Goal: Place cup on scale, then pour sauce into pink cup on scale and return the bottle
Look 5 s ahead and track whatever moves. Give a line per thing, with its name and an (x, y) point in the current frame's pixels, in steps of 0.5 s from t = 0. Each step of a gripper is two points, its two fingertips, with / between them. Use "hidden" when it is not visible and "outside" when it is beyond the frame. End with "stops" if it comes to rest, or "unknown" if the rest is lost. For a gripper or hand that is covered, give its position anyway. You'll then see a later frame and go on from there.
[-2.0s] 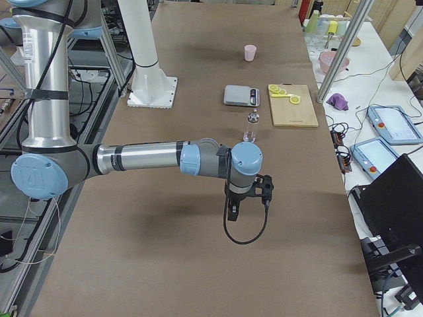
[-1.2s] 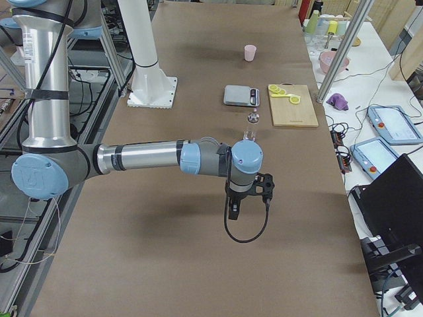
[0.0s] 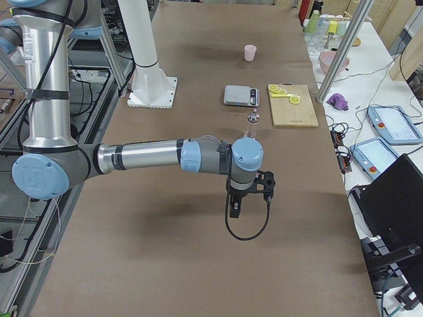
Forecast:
robot's left gripper: outside outside outside outside outside (253, 7)/(257, 12) (250, 30)/(253, 36) (249, 39)/(251, 45) (247, 44)/(249, 49) (248, 46)/(249, 51) (249, 49)/(249, 51)

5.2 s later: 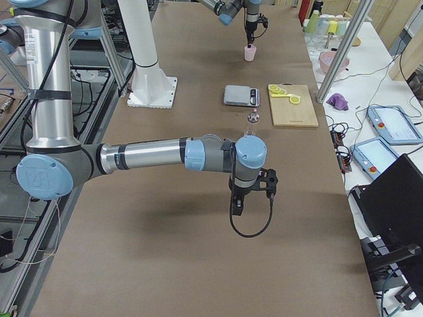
pink plastic cup: (250, 53) (252, 51) (253, 50) (248, 62) (244, 75) (241, 83) (239, 84) (239, 85) (239, 85) hidden hidden
robot's left gripper: (249, 49)/(249, 50) (249, 47)/(249, 47) (252, 46)/(252, 46) (247, 58)/(247, 58) (241, 74)/(241, 74) (237, 79)/(237, 79) (235, 81)/(236, 81) (234, 80)/(236, 82) (233, 69)/(241, 75) (233, 53)/(240, 60) (234, 49)/(241, 56)
robot's right gripper: (237, 187)/(236, 211) (237, 188)/(236, 211) (237, 188)/(236, 211) (237, 188)/(235, 211) (237, 188)/(235, 211) (237, 188)/(235, 211) (237, 188)/(236, 211) (237, 187)/(236, 210) (242, 182)/(242, 204) (252, 162)/(258, 183) (249, 129)/(261, 146)

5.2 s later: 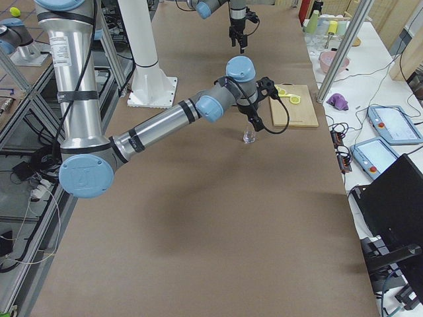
robot's right gripper: (247, 114)/(258, 130) (240, 98)/(250, 111) (236, 102)/(246, 114) (232, 111)/(241, 123) (233, 116)/(242, 127) (236, 121)/(244, 132) (239, 120)/(247, 131) (243, 120)/(251, 131) (243, 122)/(251, 133) stops

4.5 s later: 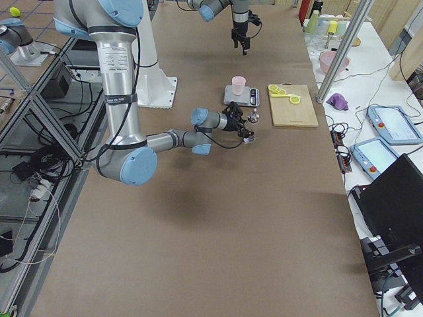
clear glass sauce bottle: (251, 128) (251, 128) (251, 128) (251, 128) (251, 128) (252, 128) (252, 129) (254, 129) (259, 121) (264, 109) (267, 99)
robot's left gripper: (237, 50)/(244, 57) (237, 50)/(244, 57) (237, 51)/(244, 57) (236, 51)/(244, 57) (236, 51)/(244, 57) (236, 51)/(244, 58) (236, 51)/(244, 58) (236, 51)/(244, 58) (236, 51)/(244, 57) (243, 44)/(250, 50) (251, 29)/(257, 35)
robot's right gripper: (246, 123)/(253, 134) (247, 122)/(254, 133) (248, 122)/(255, 133) (249, 124)/(256, 134) (250, 122)/(257, 132) (251, 124)/(257, 134) (252, 125)/(257, 133) (254, 126)/(260, 133) (260, 122)/(266, 129) (267, 108)/(274, 114) (268, 99)/(276, 102)

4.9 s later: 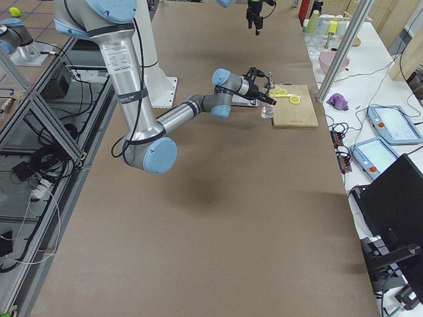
clear glass sauce bottle: (268, 100) (263, 97) (258, 95) (254, 93) (254, 94) (252, 92) (251, 91) (250, 90) stops
robot's left gripper: (250, 32)/(257, 38) (254, 20)/(257, 27) (255, 14)/(256, 21) stops
robot's right gripper: (268, 100)/(275, 104) (266, 97)/(273, 98) (255, 94)/(262, 93) (255, 96)/(261, 92) (255, 95)/(260, 88) (252, 94)/(256, 85) (254, 94)/(257, 84) (254, 96)/(256, 85) (253, 95)/(255, 84) (252, 94)/(254, 83) (252, 92)/(254, 81)

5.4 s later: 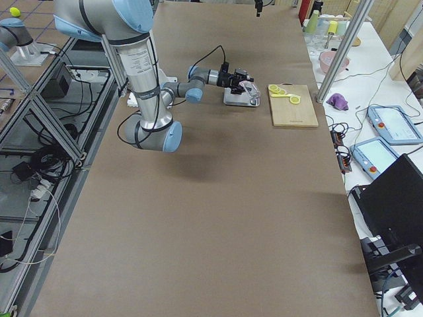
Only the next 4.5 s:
clear glass sauce bottle: (249, 87) (253, 84) (257, 83) (264, 91) (271, 100) (275, 110) (275, 123) (274, 132) (271, 137) (268, 142)
robot's left gripper: (256, 11)/(257, 19) (257, 11)/(258, 19) (257, 10)/(258, 18) (258, 9)/(259, 16) (259, 1)/(258, 8) outside/(257, 4) stops
robot's right gripper: (252, 91)/(254, 82) (254, 90)/(258, 83) (260, 86)/(265, 83) (264, 89)/(269, 90) (271, 97)/(277, 101) (277, 110)/(282, 117) (278, 124)/(281, 134) (276, 133)/(278, 143) (272, 138)/(275, 149) (270, 140)/(273, 150)

